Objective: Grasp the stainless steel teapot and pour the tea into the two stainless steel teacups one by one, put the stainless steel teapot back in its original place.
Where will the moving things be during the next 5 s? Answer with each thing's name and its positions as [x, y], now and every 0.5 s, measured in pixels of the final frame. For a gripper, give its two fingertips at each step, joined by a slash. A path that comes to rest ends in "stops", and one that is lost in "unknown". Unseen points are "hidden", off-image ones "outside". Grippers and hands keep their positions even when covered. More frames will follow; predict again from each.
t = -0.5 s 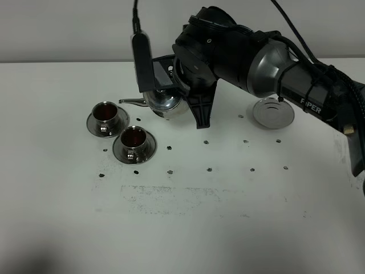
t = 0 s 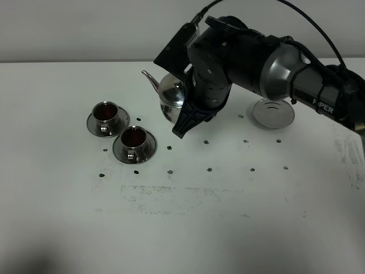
stainless steel teapot: [177, 100] [178, 115] [179, 130] [199, 129] [245, 107] [281, 90] [277, 94] [276, 96] stops
black robot gripper: [197, 117]/[202, 112] [197, 134]/[203, 129] [198, 150]/[204, 146] [216, 150]/[223, 146] [258, 128]/[265, 125] [291, 111]/[298, 108] [286, 115]/[293, 112] [284, 117]/[291, 114] [282, 119]/[293, 115] [278, 118]/[303, 110] [295, 90]/[321, 79]

